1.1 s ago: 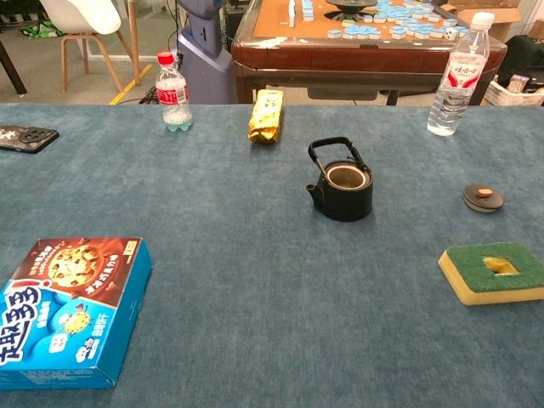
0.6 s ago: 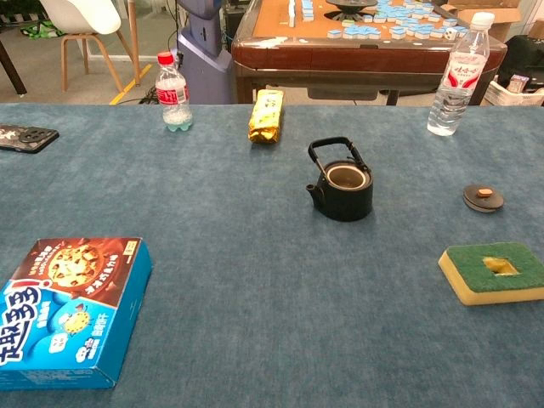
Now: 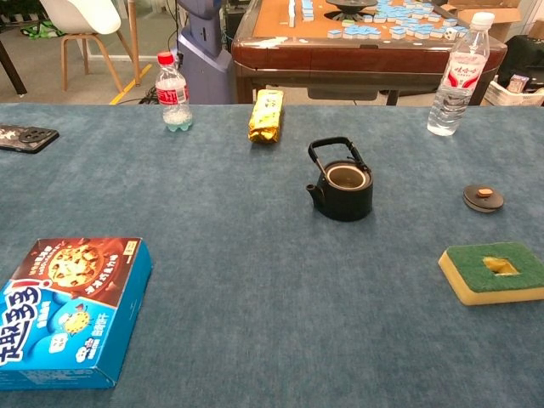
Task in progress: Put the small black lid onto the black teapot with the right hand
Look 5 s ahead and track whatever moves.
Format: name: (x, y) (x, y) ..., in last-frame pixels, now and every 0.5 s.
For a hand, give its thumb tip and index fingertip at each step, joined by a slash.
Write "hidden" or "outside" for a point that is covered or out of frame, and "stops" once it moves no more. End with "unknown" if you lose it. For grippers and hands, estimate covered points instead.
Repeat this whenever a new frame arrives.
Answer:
right robot hand: outside (542, 168)/(524, 122) (504, 173)/(478, 133) (494, 186)/(467, 149) (496, 202)/(467, 165) (499, 210)/(472, 173) (494, 210)/(469, 174) (488, 211)/(464, 176) (489, 214)/(465, 181) (491, 215)/(471, 187) (488, 213)/(469, 185)

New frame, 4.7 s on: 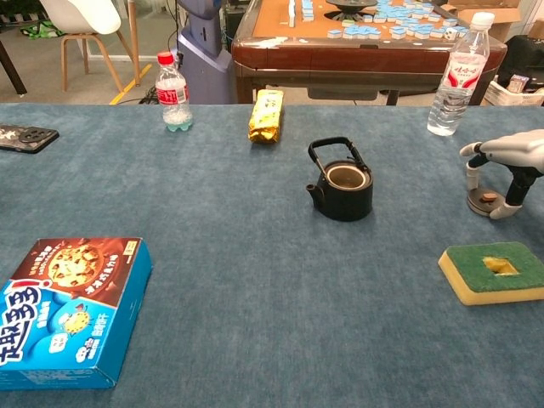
small black lid: (487, 202) (481, 196) (467, 174) (430, 150) (390, 150) (366, 155) (355, 158) (349, 162) (347, 168) (347, 175) (347, 175)
right robot hand: (491, 216)/(473, 189) (486, 211)/(467, 183) (472, 188)/(452, 161) (435, 165)/(415, 137) (396, 165)/(376, 137) (372, 169)/(352, 141) (361, 173)/(341, 145) (356, 176)/(336, 148) (355, 178)/(333, 148) (359, 171)/(335, 137) (392, 150)/(367, 110)

